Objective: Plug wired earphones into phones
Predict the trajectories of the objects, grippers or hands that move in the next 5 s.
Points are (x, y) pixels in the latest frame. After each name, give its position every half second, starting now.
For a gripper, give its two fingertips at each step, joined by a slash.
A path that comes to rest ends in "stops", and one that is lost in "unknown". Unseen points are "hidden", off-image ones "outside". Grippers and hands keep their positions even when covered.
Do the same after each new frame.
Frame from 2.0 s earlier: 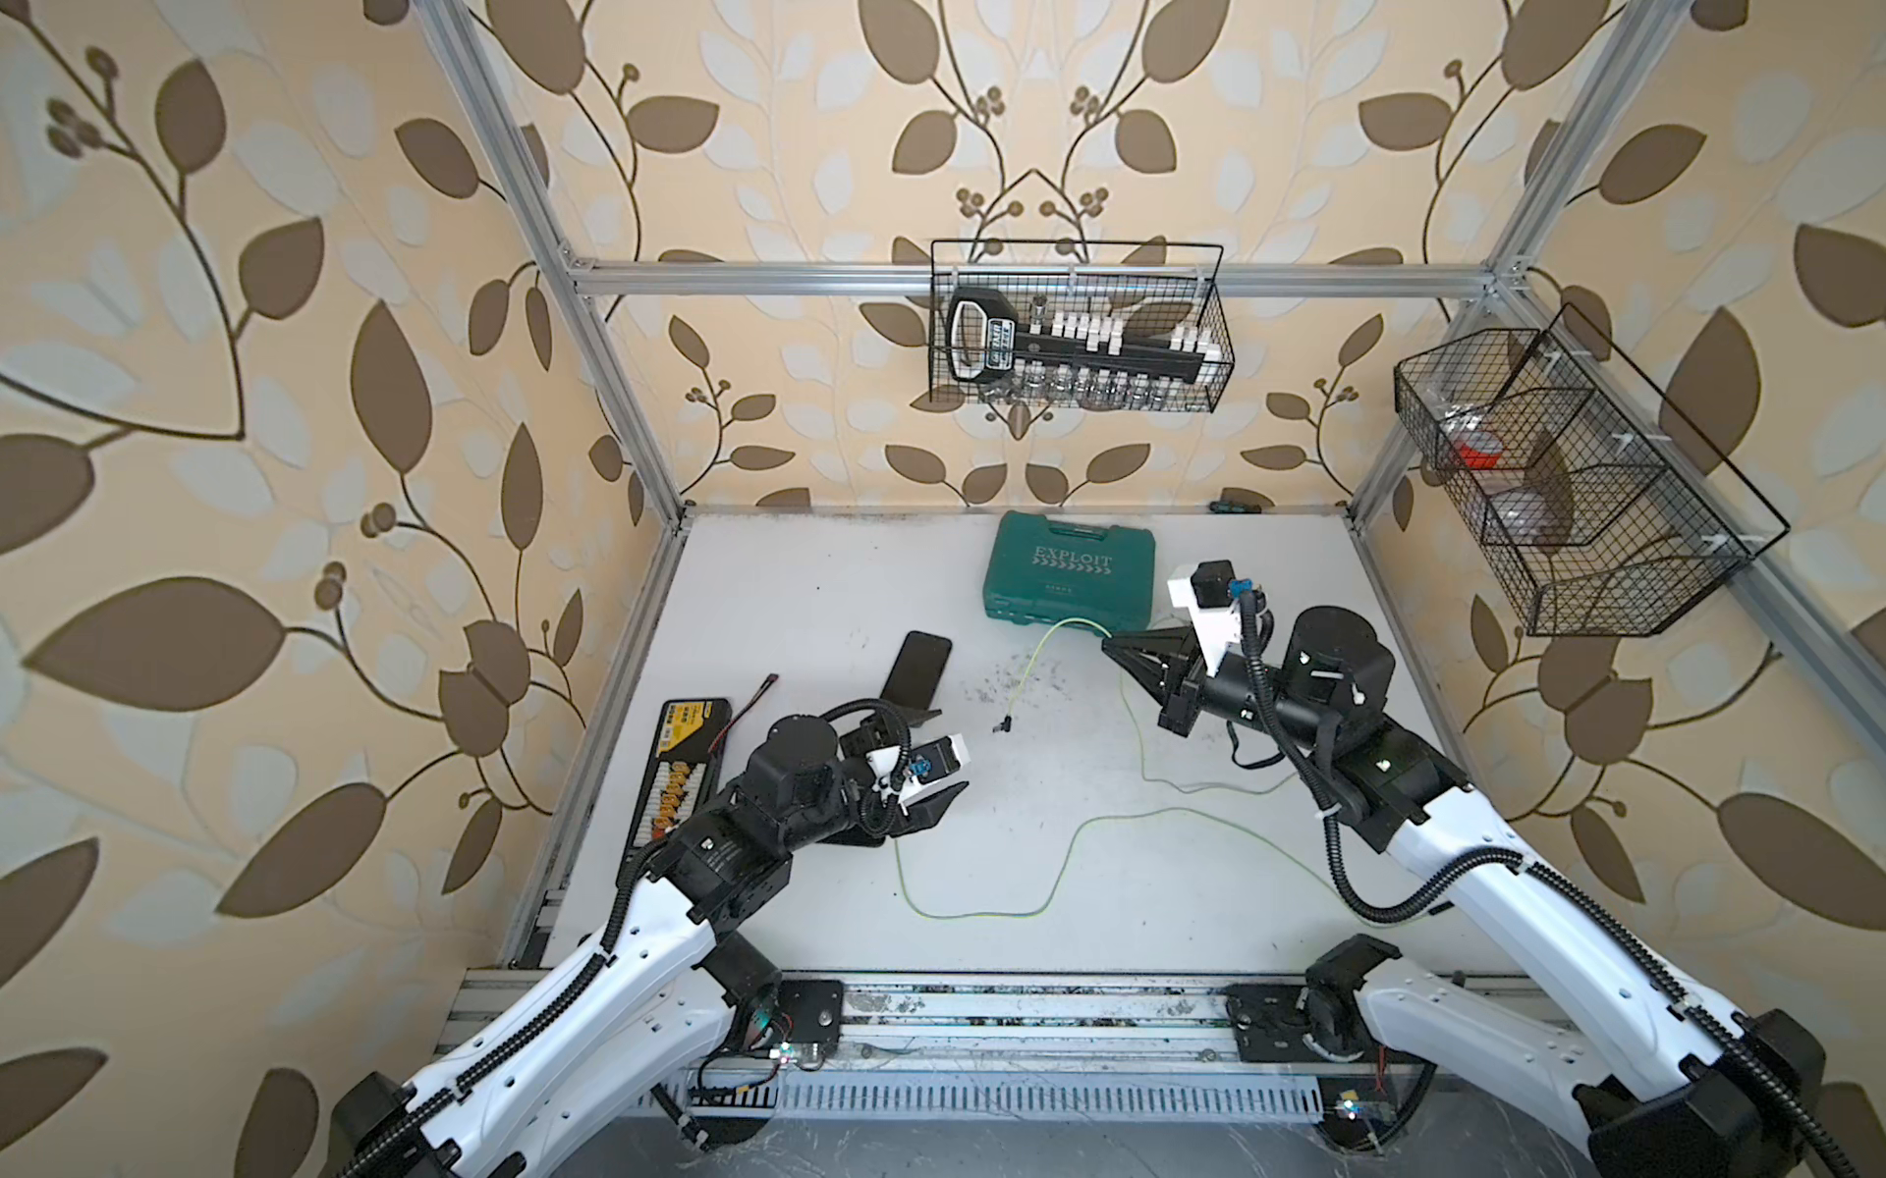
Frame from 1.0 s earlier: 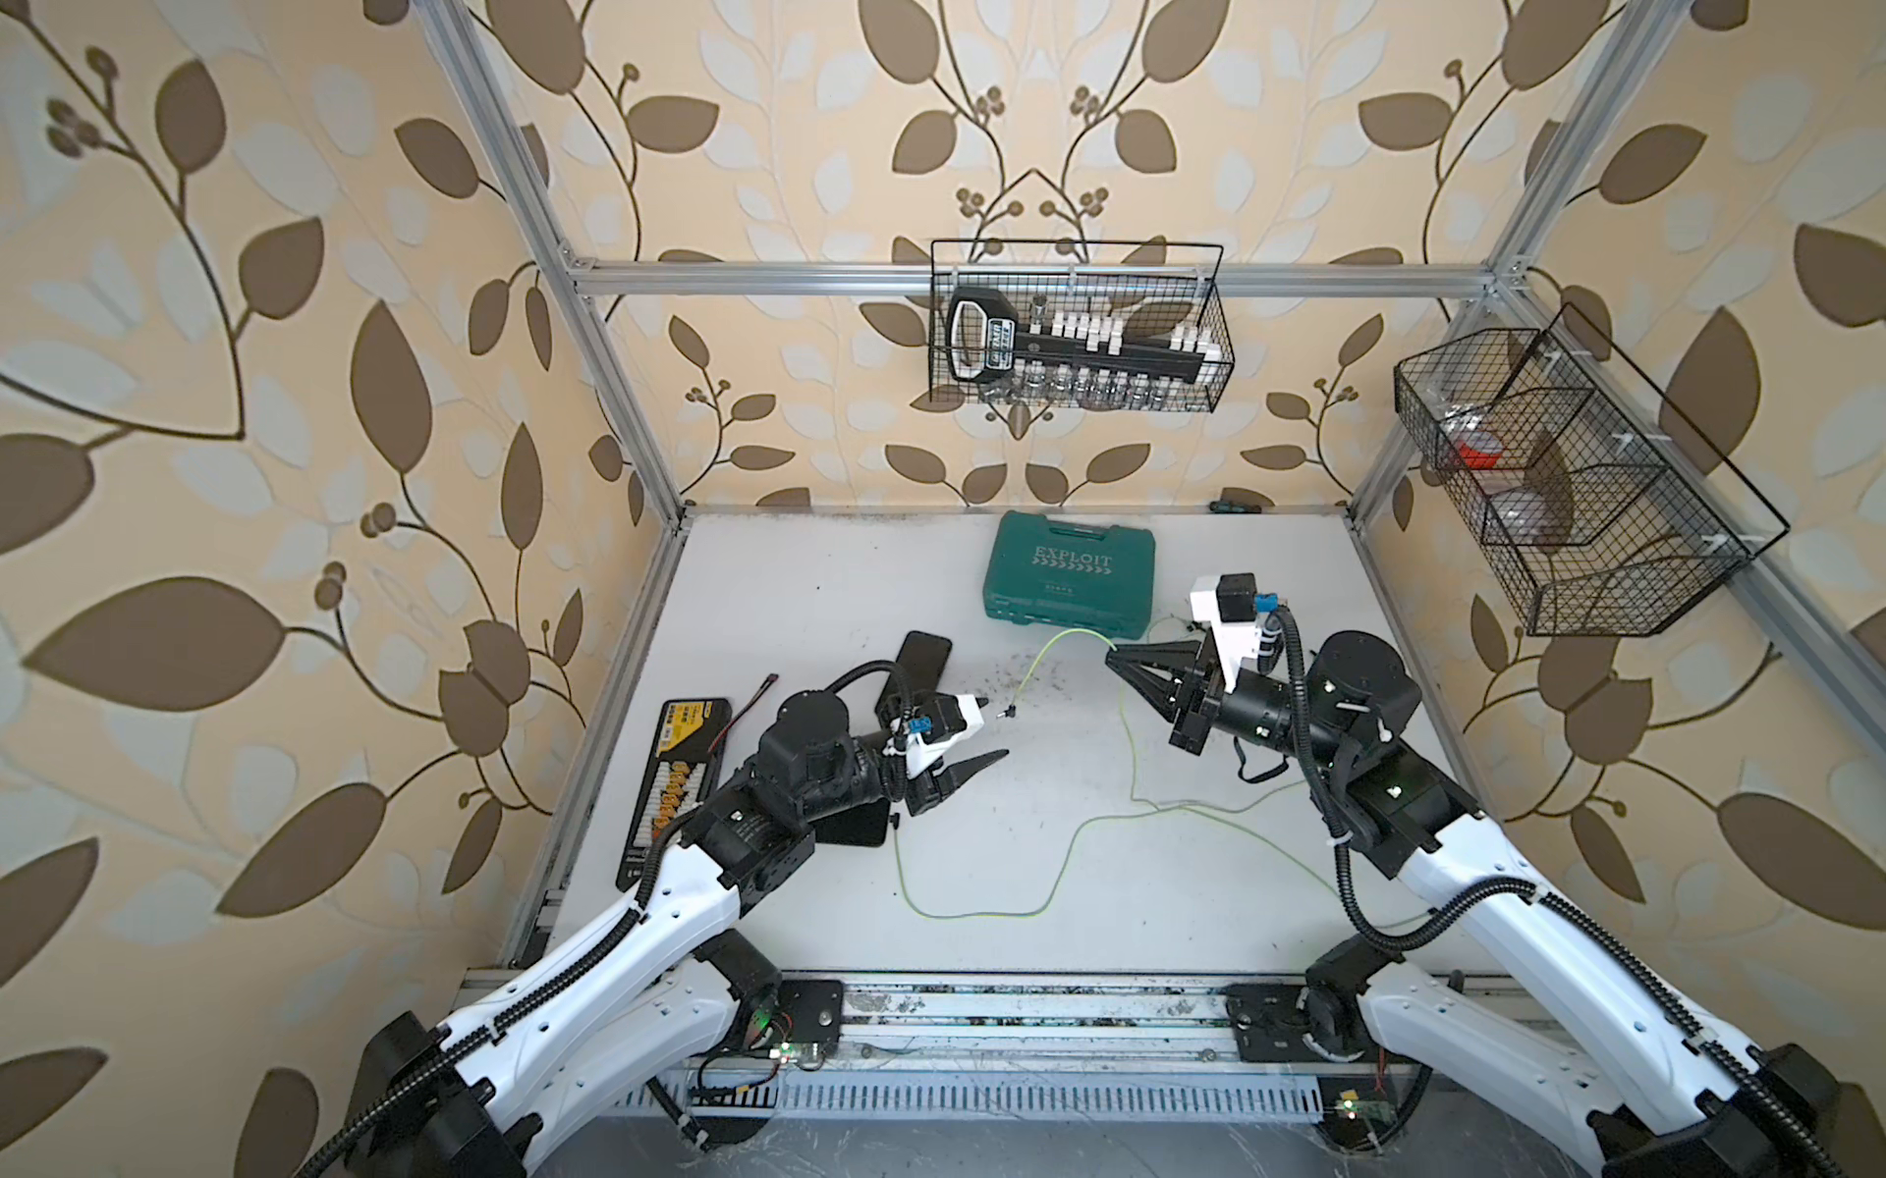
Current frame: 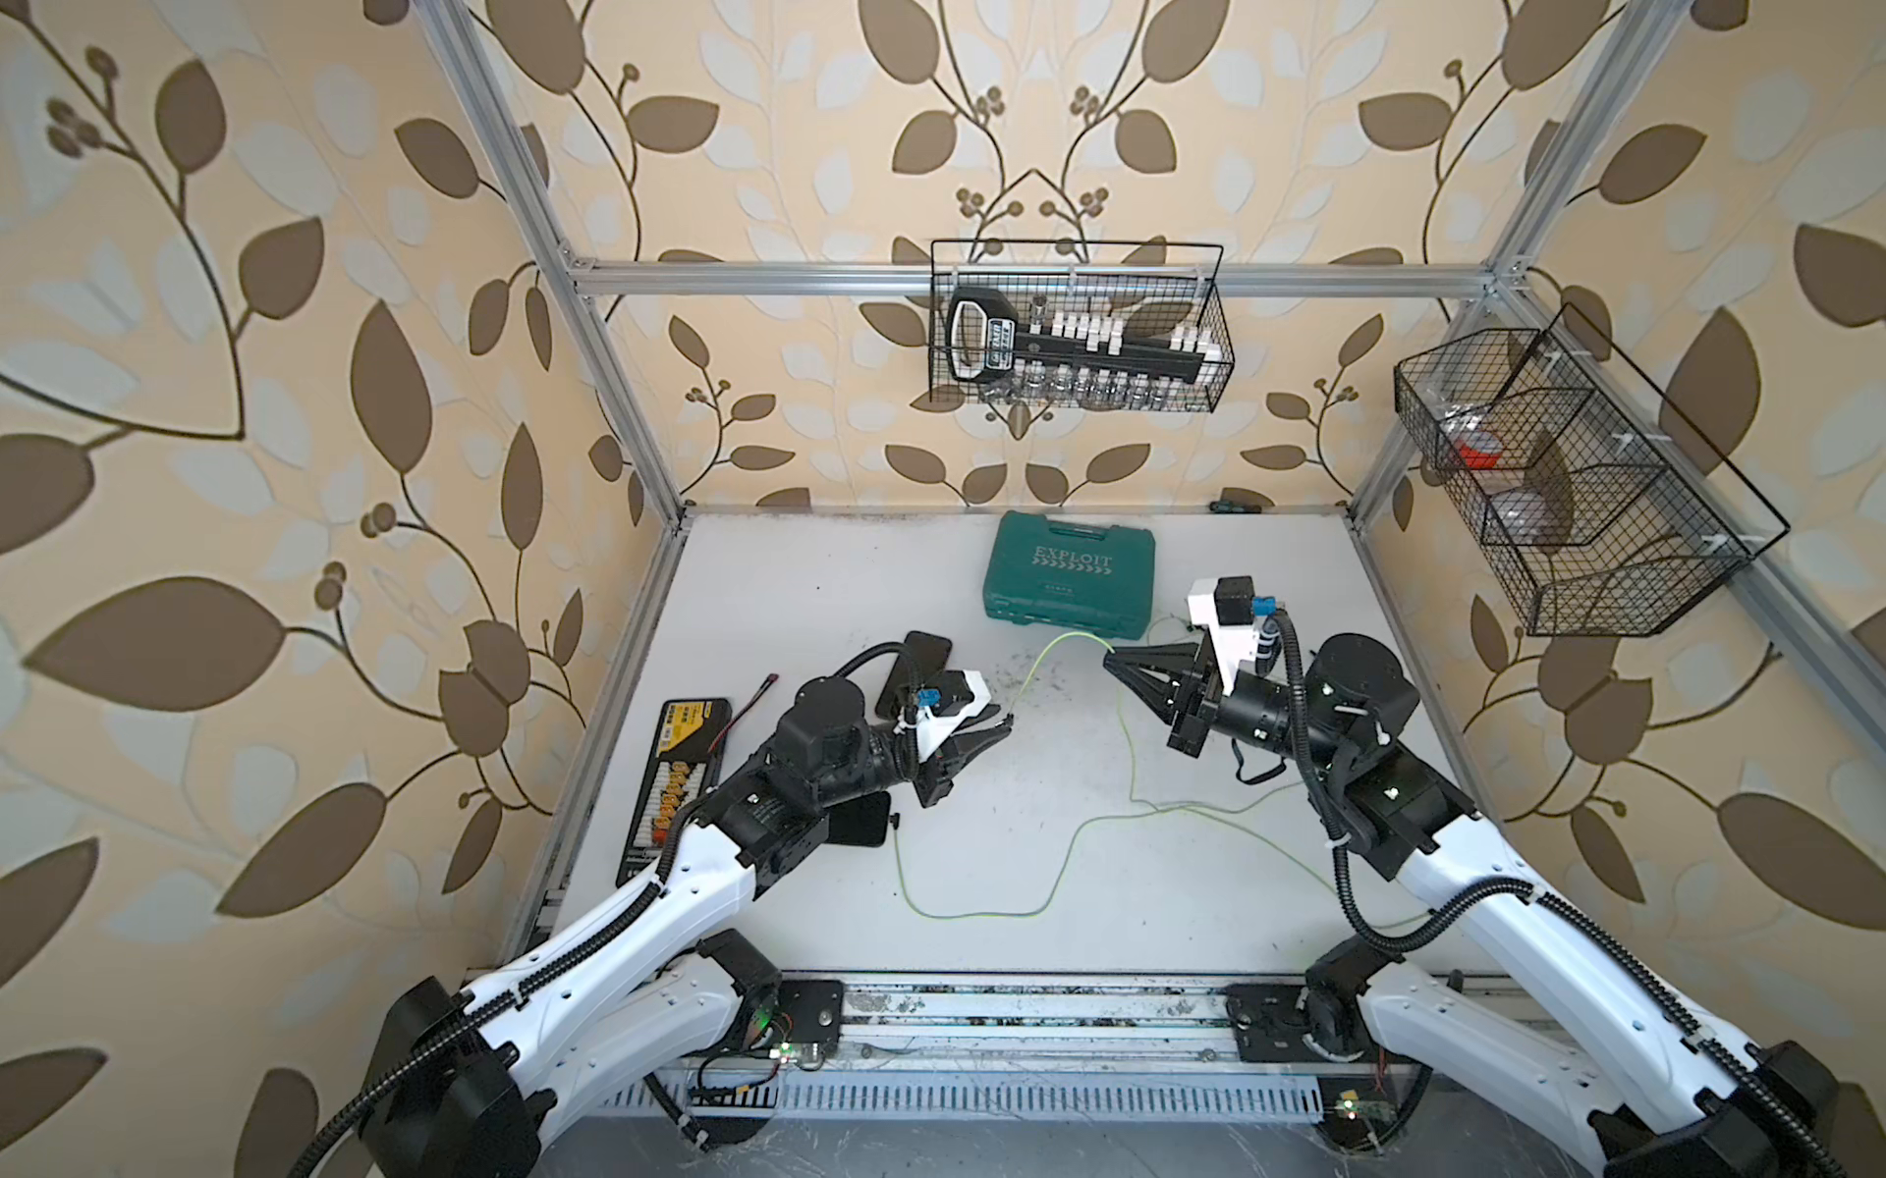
robot's left gripper: (999, 711)/(1008, 730) (1004, 714)/(1005, 716) (986, 652)/(986, 654) (1003, 651)/(1003, 652) (1006, 658)/(1005, 659) (1008, 662)/(1007, 663) (1008, 665)/(1008, 666) (1010, 663)/(1006, 669) (1004, 665)/(990, 704) (954, 616)/(987, 709) (818, 619)/(898, 638)
robot's right gripper: (1106, 660)/(1107, 658) (1106, 661)/(1107, 659) (1125, 637)/(1157, 614) (1086, 629)/(1090, 631) (1046, 675)/(1043, 677) (1022, 669)/(1022, 673) (1016, 667)/(1016, 669) (1015, 667)/(1015, 668) (1047, 634)/(1048, 634) (1136, 633)/(1139, 633) (1143, 683)/(1146, 683)

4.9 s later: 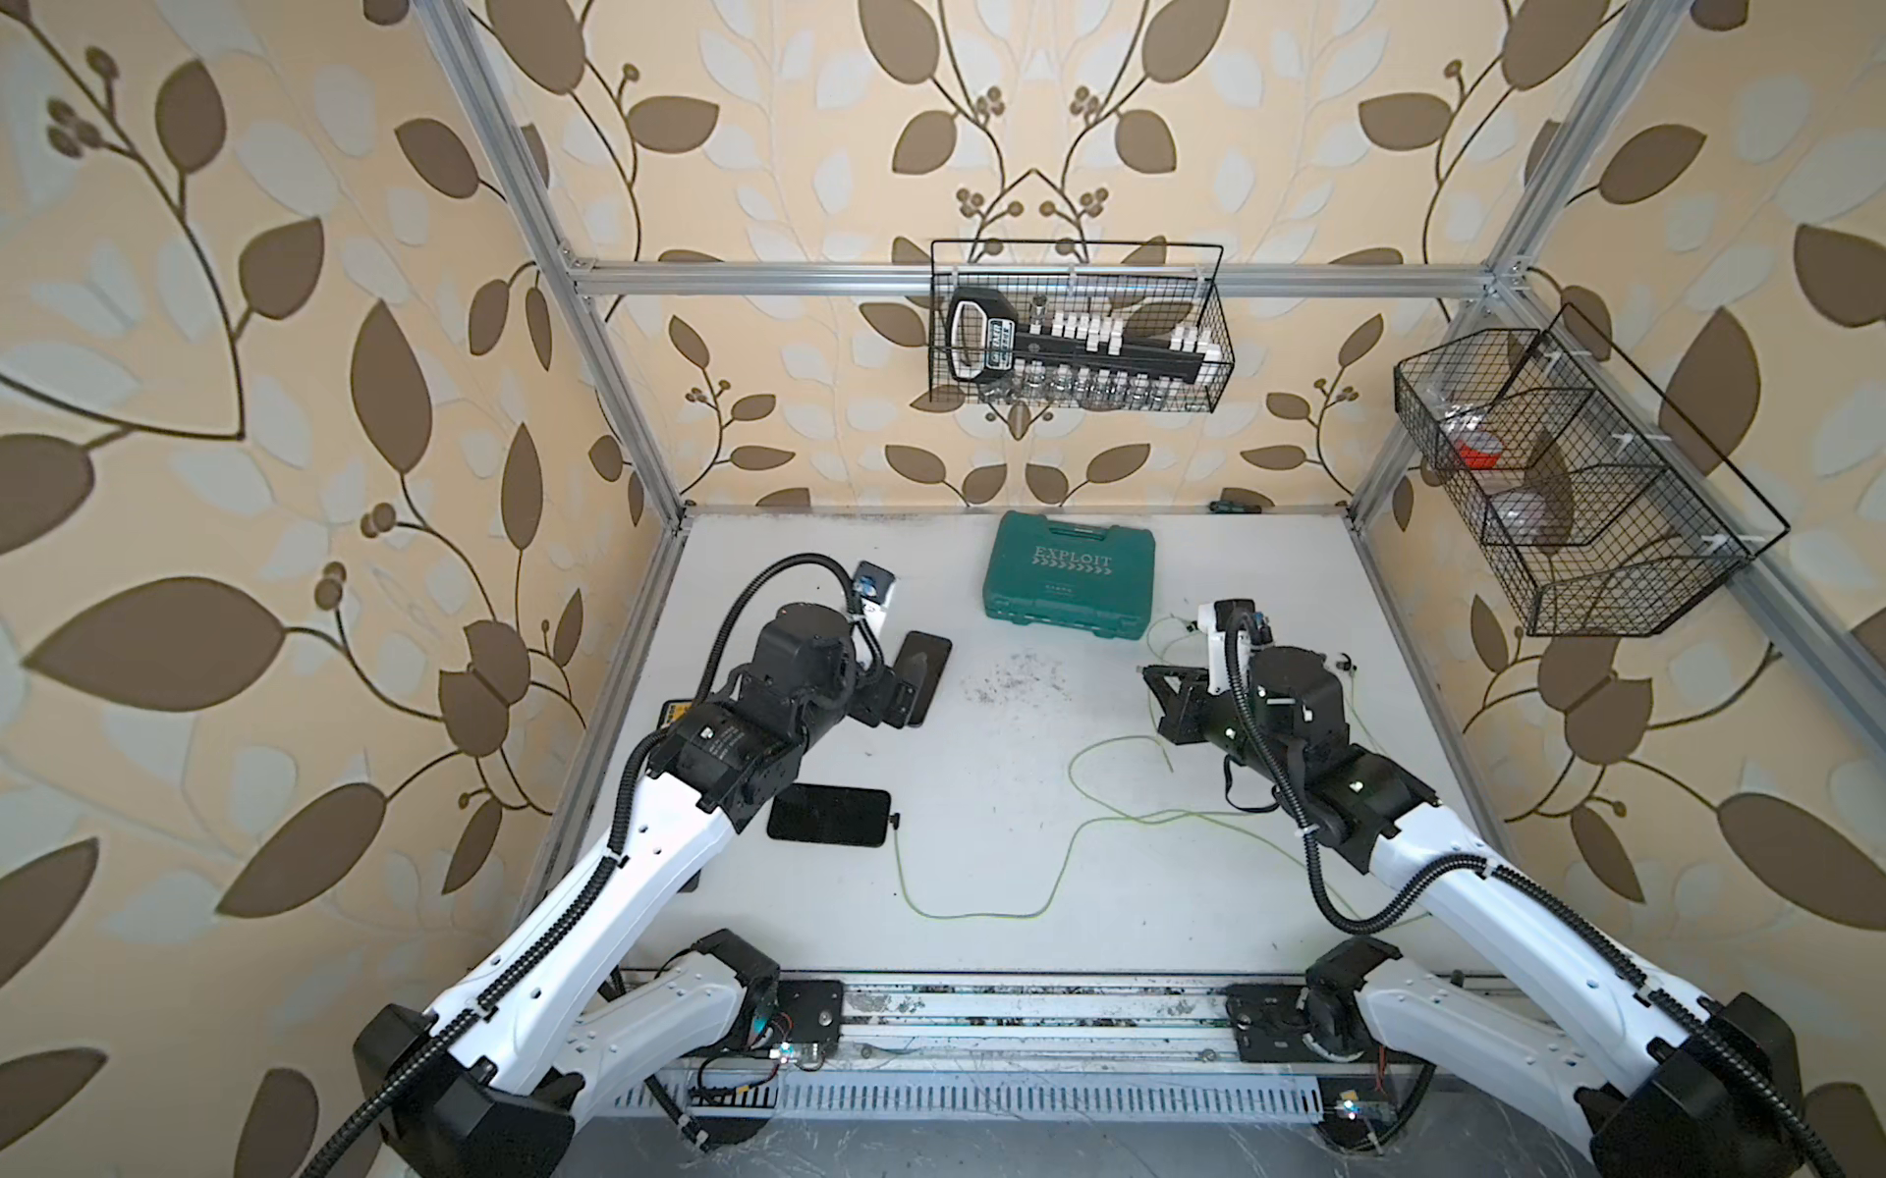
robot's left gripper: (842, 623)/(919, 658) (839, 675)/(911, 688) (857, 675)/(925, 686) (872, 680)/(937, 690) (888, 685)/(943, 698) (884, 683)/(938, 698) (892, 687)/(941, 697) (900, 688)/(947, 694) (899, 691)/(946, 691) (886, 714)/(930, 695) (901, 727)/(931, 688)
robot's right gripper: (1147, 673)/(1150, 673) (1079, 725)/(1081, 725) (1075, 752)/(1077, 750) (1071, 751)/(1073, 750) (1070, 750)/(1072, 749) (1069, 752)/(1072, 750) (1067, 756)/(1069, 755) (1067, 757)/(1069, 756) (1065, 757)/(1067, 756) stops

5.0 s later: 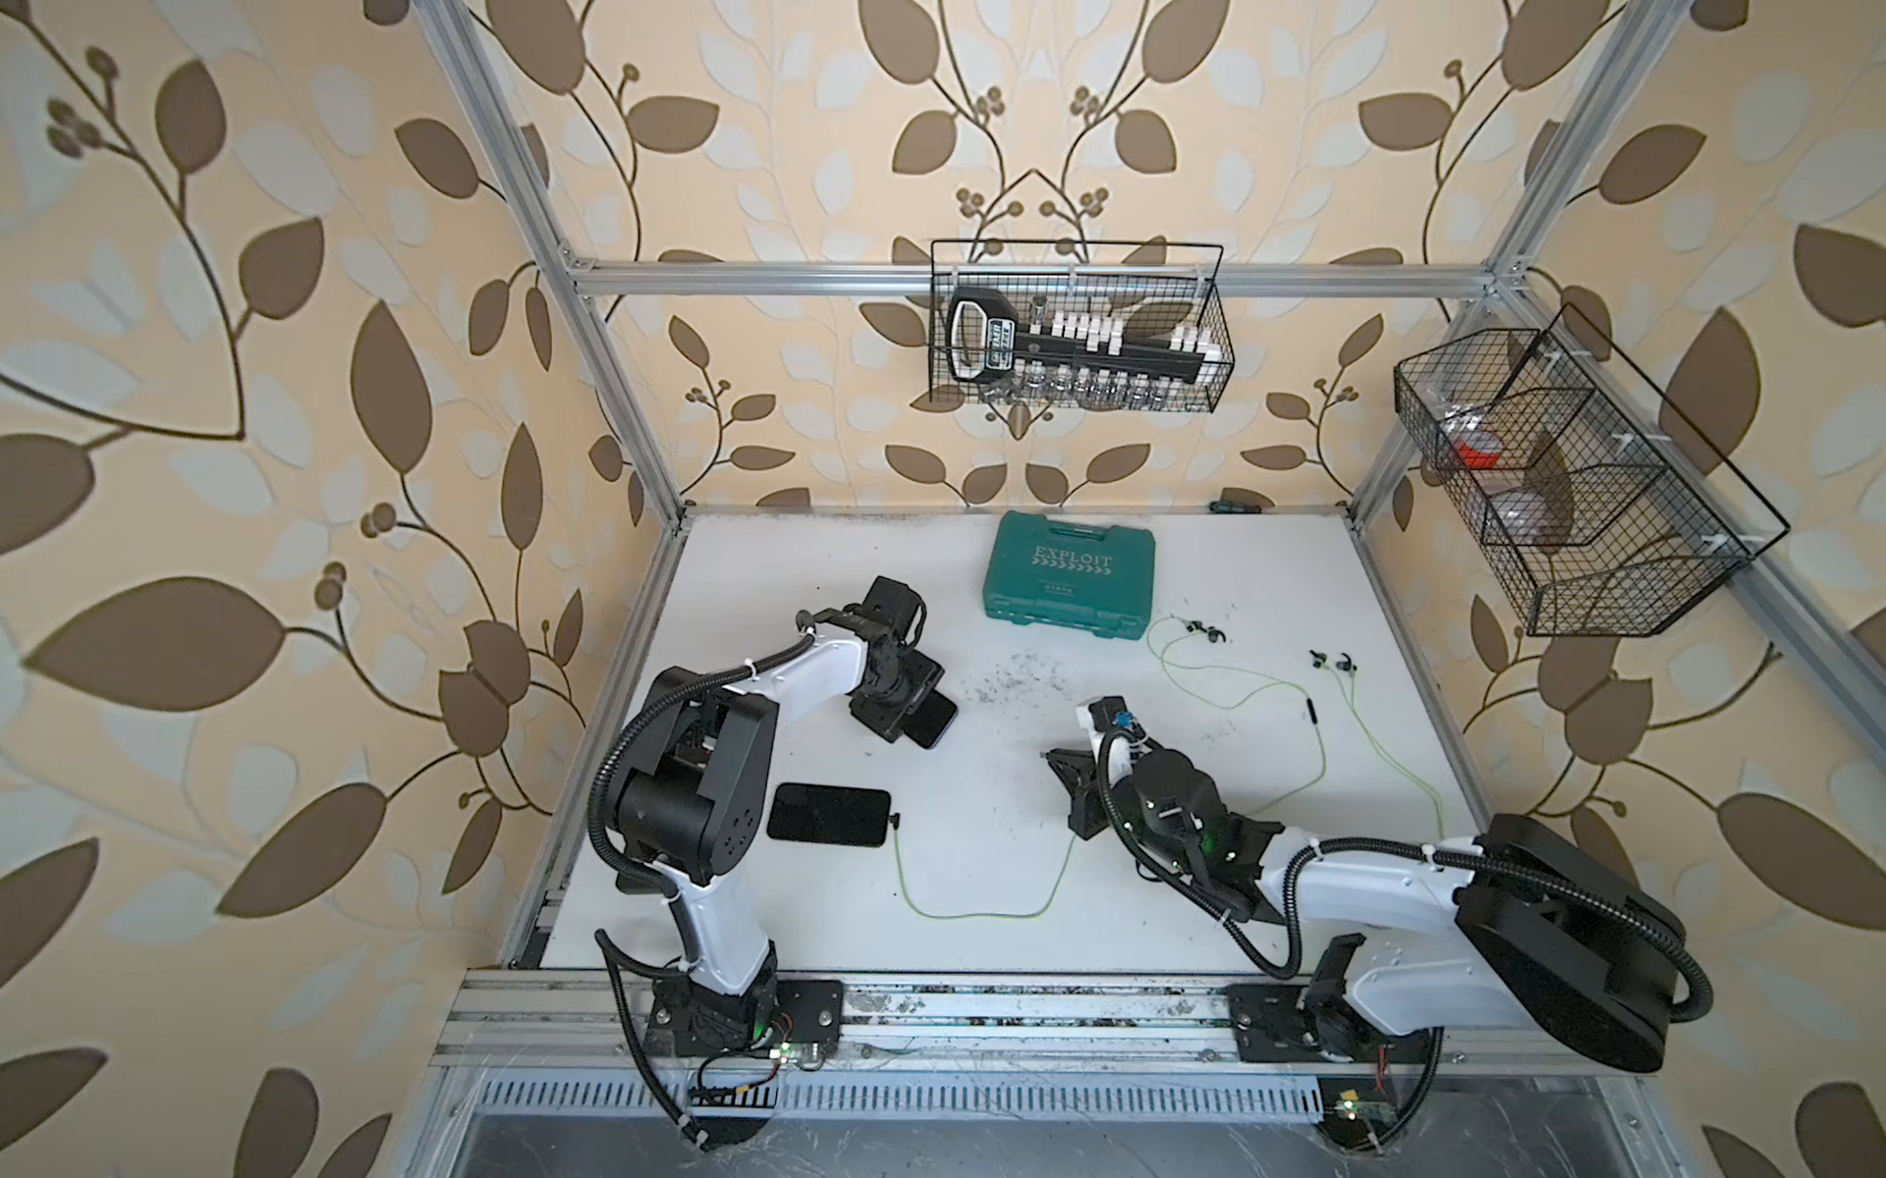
robot's left gripper: (901, 727)/(930, 686) (907, 725)/(921, 676) (917, 726)/(918, 673) (946, 739)/(944, 684) (942, 746)/(940, 690) stops
robot's right gripper: (1051, 758)/(1053, 757) (1027, 726)/(1029, 725) (1006, 730)/(1008, 729) (1013, 715)/(1015, 714) (1004, 726)/(1007, 725) (1000, 721)/(1003, 720) (988, 729)/(991, 729) stops

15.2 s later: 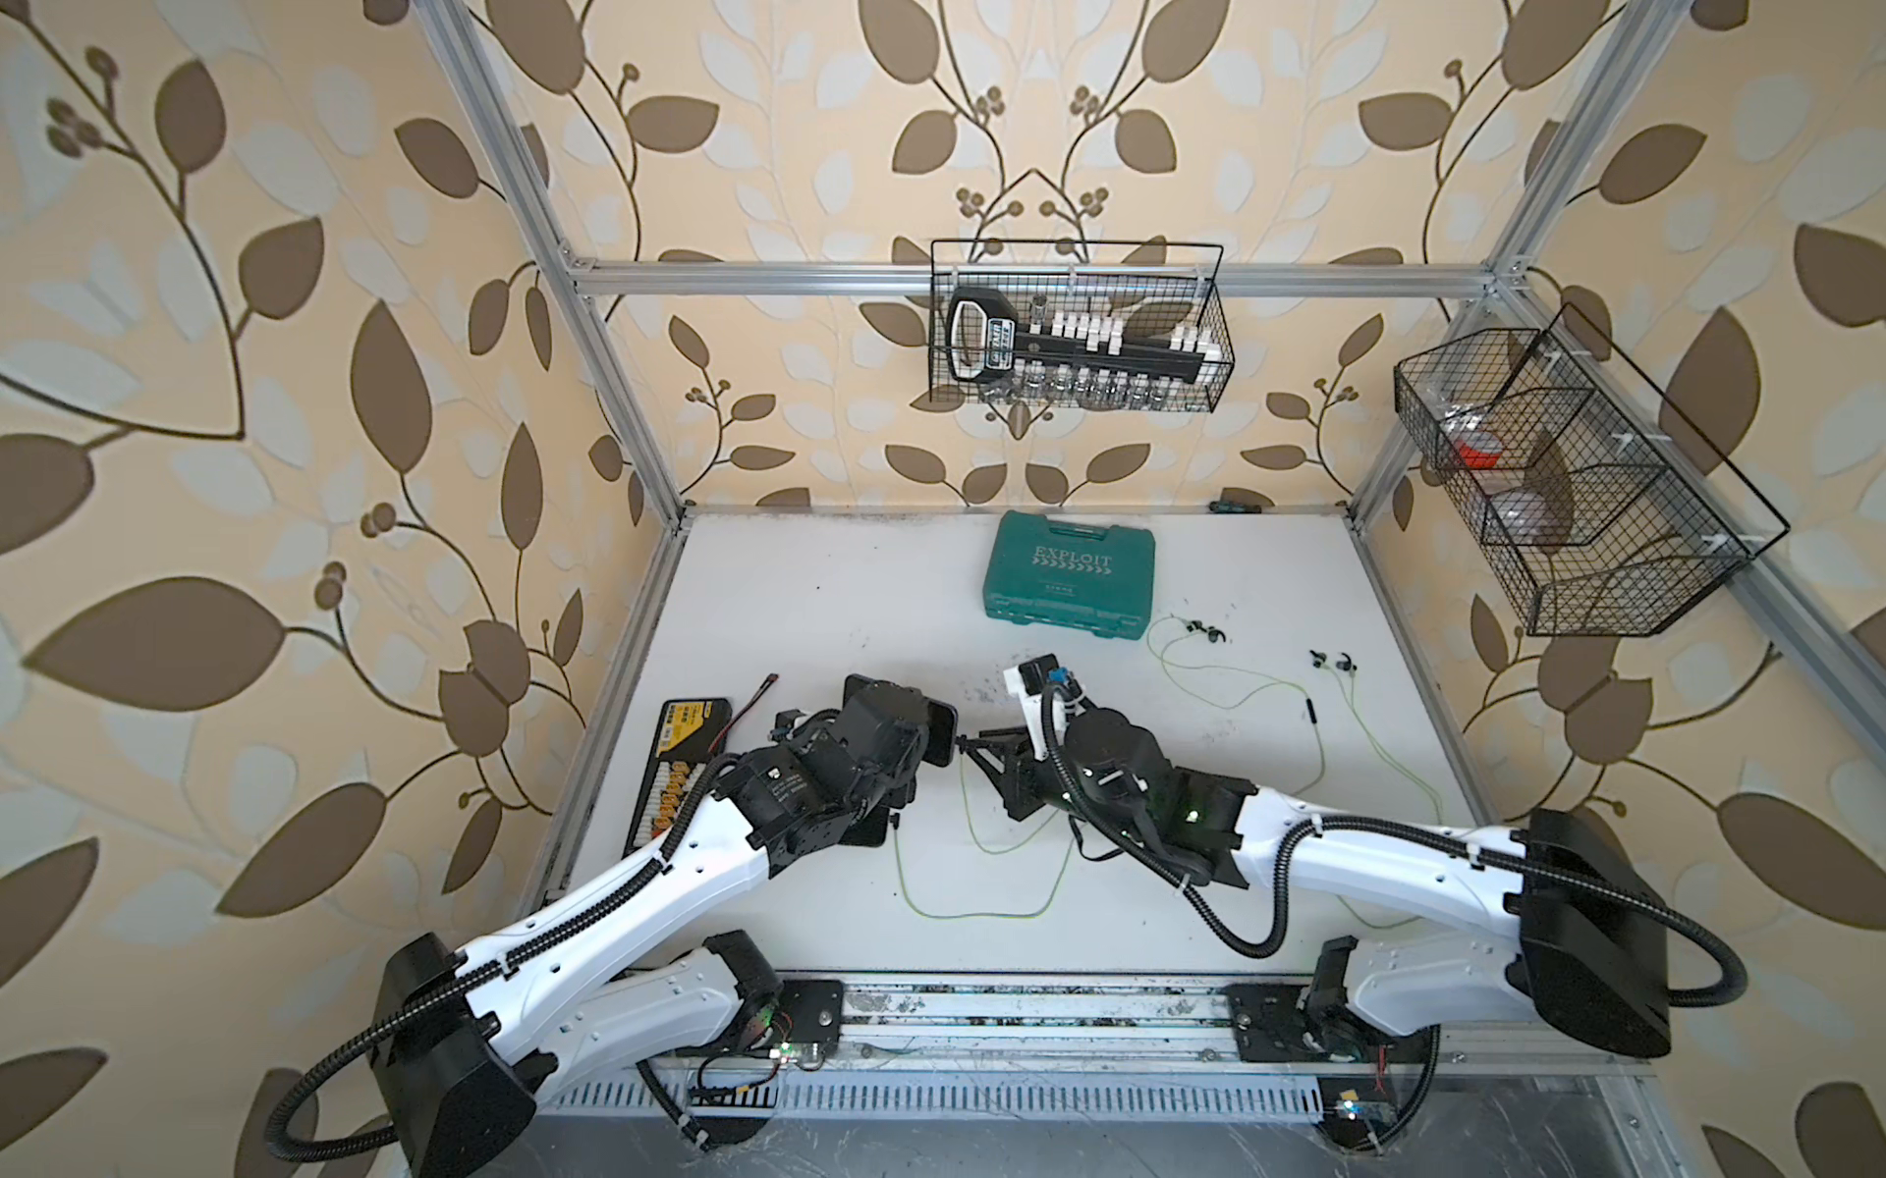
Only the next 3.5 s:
robot's left gripper: (904, 749)/(911, 693) (876, 770)/(888, 717) (882, 749)/(889, 699) (884, 745)/(893, 678) (794, 672)/(841, 608) (730, 675)/(802, 657) (755, 700)/(825, 693) (760, 696)/(829, 689)
robot's right gripper: (969, 745)/(980, 739) (1086, 743)/(1129, 732) (1126, 730)/(1186, 725) (1170, 675)/(1234, 682) (1254, 642)/(1325, 657) (1253, 660)/(1323, 673) (1220, 671)/(1291, 673) (1220, 665)/(1293, 667)

